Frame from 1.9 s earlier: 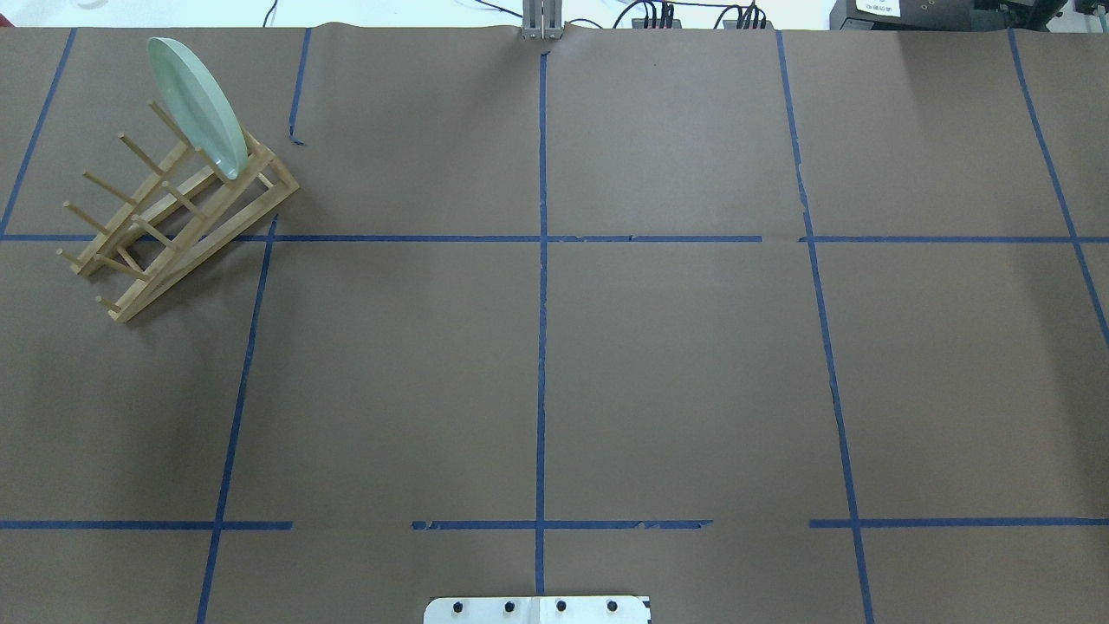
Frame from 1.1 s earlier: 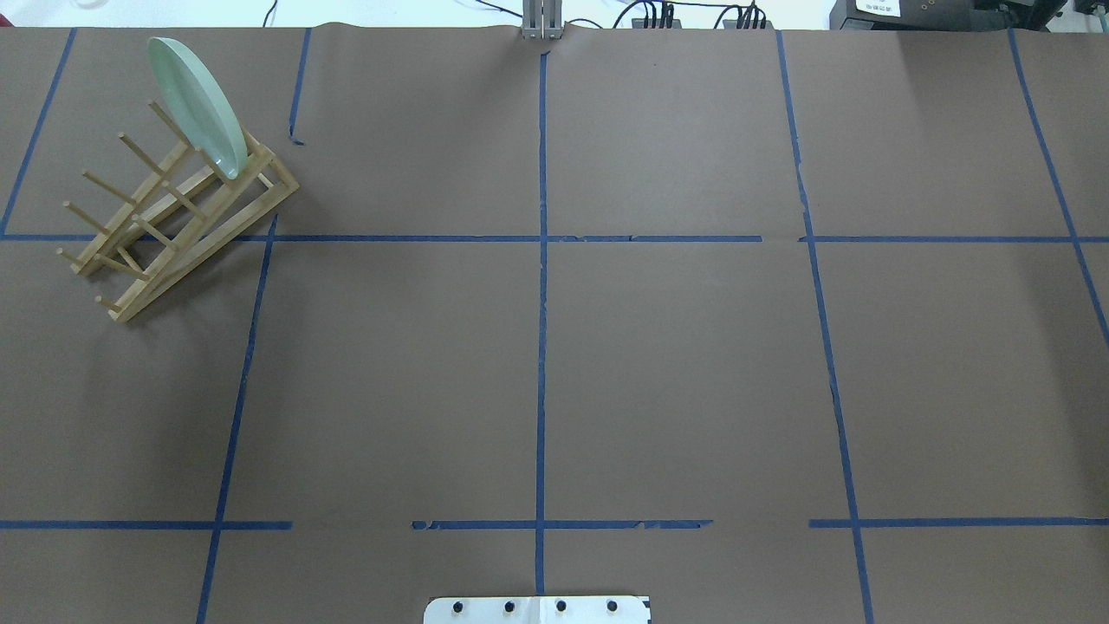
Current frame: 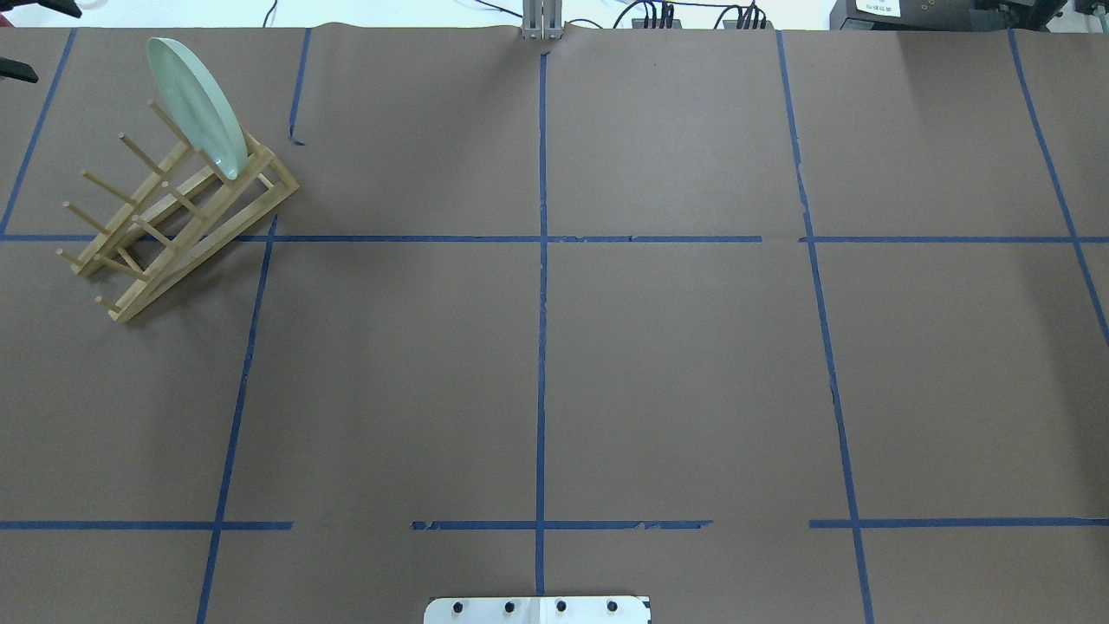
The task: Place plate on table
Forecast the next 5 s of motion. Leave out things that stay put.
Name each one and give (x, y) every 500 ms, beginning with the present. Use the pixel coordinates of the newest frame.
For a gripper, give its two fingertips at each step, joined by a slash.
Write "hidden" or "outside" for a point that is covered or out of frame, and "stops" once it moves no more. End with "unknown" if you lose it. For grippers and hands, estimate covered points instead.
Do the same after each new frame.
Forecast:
pale green plate: (198, 107) (198, 107) (198, 107) (197, 107) (194, 106) (225, 109) (260, 113) (295, 117) (327, 190) (355, 263) (363, 296)
robot's left gripper: (42, 73)/(81, 14) (171, 88)/(199, 23) (185, 92)/(213, 37) (184, 79)/(204, 45) (185, 55)/(188, 49) (176, 17)/(178, 12) outside (272, 29)/(275, 24) (373, 164)/(377, 160) (397, 221)/(402, 218) (401, 246)/(405, 244)

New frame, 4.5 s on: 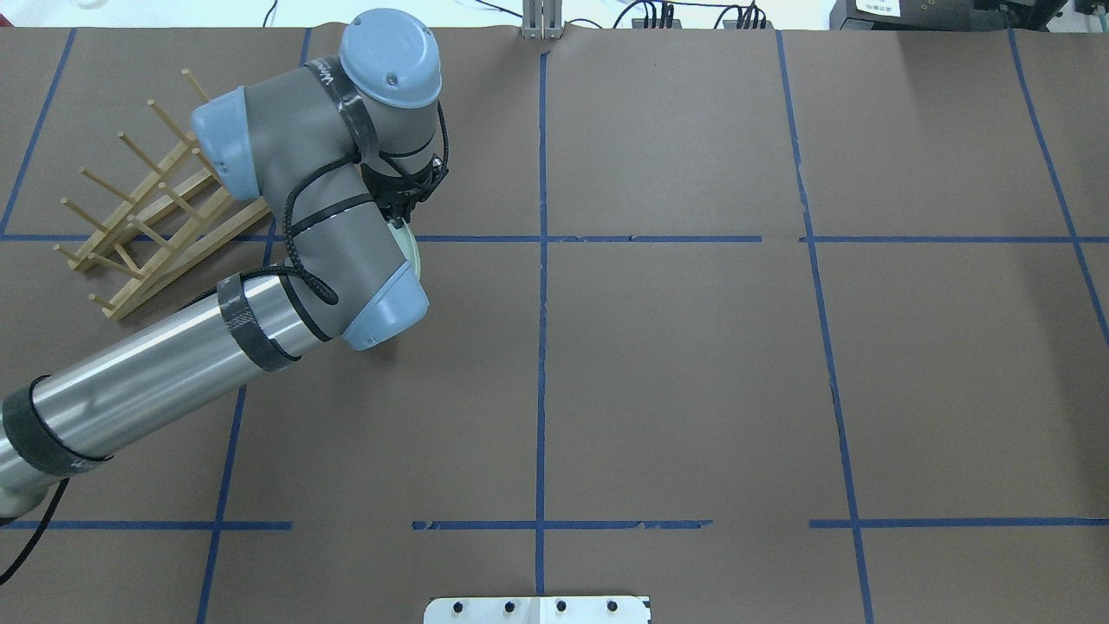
pale green plate: (355, 265) (364, 302) (373, 367) (376, 378) stops
robot's left gripper: (398, 223)/(402, 220) (402, 250)/(406, 247) (419, 320)/(422, 318) (398, 314)/(436, 296) (337, 180)/(409, 153) (108, 42)/(197, 44) outside outside outside outside outside

